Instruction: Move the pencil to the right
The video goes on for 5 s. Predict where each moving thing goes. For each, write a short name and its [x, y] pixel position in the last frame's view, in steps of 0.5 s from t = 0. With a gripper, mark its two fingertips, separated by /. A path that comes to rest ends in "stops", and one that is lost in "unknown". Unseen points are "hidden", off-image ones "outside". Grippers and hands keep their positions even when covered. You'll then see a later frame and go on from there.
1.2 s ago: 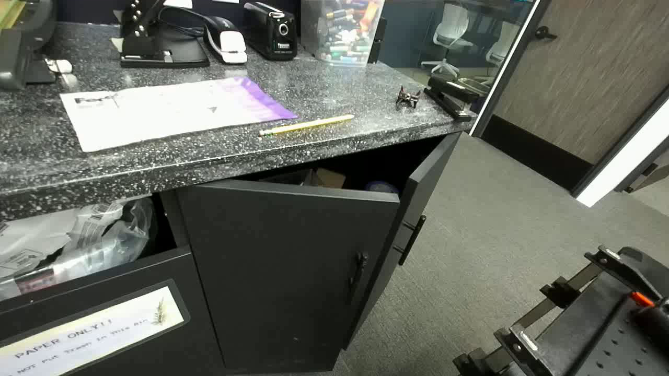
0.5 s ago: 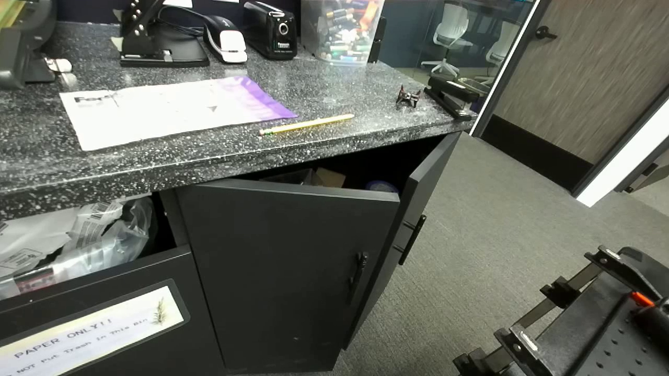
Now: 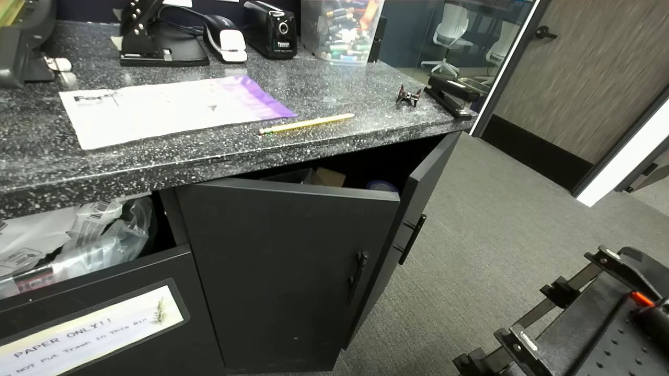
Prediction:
yellow pencil: [307, 123] [307, 123] [307, 123] [307, 123] [307, 123] [307, 123] [317, 121] [318, 111] [333, 61] [388, 9] [400, 56]
white and purple FedEx envelope: [174, 110] [174, 110] [174, 110] [174, 110] [174, 110] [174, 107] [197, 106] [210, 106] stops
gripper: outside outside [536, 81]/[463, 69] [410, 114]/[349, 103] [350, 119]/[296, 104] [346, 126]/[297, 112] [336, 119]/[315, 113] [330, 114]/[325, 113] [327, 57]/[322, 55] [397, 2]/[392, 1] [392, 51]/[388, 51]

